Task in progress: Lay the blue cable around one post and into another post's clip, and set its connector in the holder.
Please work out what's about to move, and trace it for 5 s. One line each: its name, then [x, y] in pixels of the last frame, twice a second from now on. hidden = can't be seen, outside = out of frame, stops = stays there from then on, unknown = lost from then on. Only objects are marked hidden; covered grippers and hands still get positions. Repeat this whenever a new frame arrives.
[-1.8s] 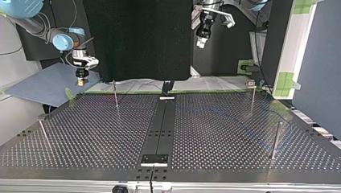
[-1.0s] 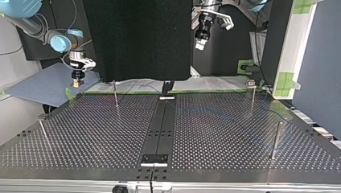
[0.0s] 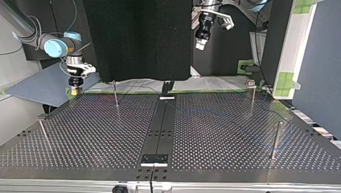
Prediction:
blue cable with connector: [199, 110] [197, 110] [192, 109] [187, 108] [179, 106] [177, 104] [179, 102] [180, 101] stops
robot's right gripper: [77, 91] [75, 92] [69, 94] [56, 99] [36, 102] [36, 99] [38, 98] [40, 100] [34, 106] [40, 106] [39, 111]

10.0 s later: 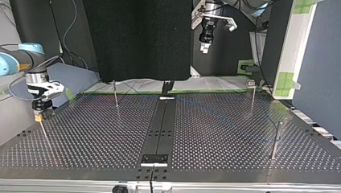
robot's right gripper: [44, 115] [42, 115] [41, 115] [43, 113] [43, 113] [43, 113] [43, 114] [55, 108] [60, 104] [55, 107] [49, 110]

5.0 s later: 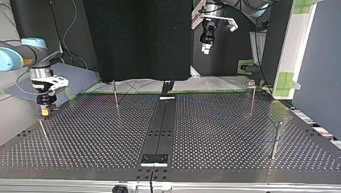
robot's right gripper: [49, 110] [43, 111] [42, 111] [42, 113] stops

